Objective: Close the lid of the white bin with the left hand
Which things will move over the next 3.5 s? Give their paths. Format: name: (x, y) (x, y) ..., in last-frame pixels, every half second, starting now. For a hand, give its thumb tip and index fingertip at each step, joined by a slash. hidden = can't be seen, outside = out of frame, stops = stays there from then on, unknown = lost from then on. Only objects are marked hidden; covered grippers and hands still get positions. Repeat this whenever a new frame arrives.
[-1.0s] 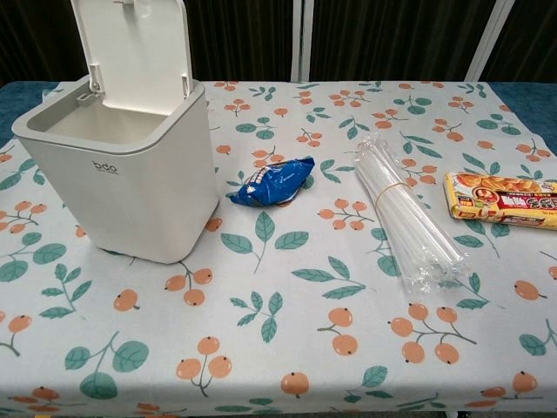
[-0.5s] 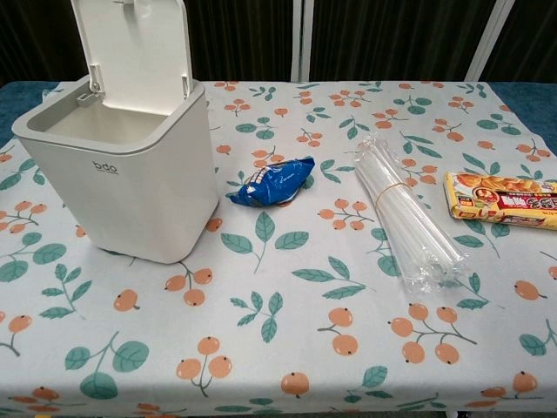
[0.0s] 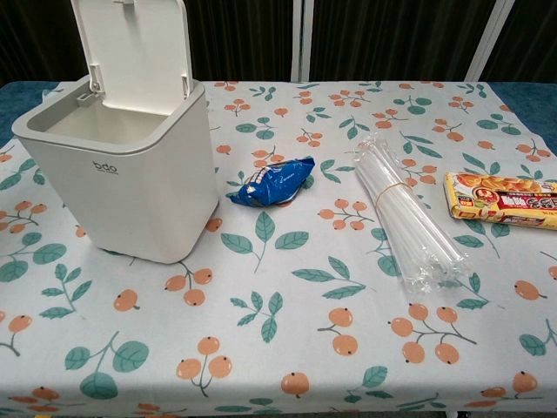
white bin lid: (135, 50) (135, 50) (135, 50) (129, 51) (115, 57) (106, 87) (111, 107) (112, 109)
black five-fingered robot hand: outside (28, 1)/(44, 0) (85, 17)/(109, 0) (84, 30)/(113, 3) (52, 53)/(98, 22) (18, 88)/(78, 69) (12, 122)/(72, 112) (16, 131)/(74, 118)

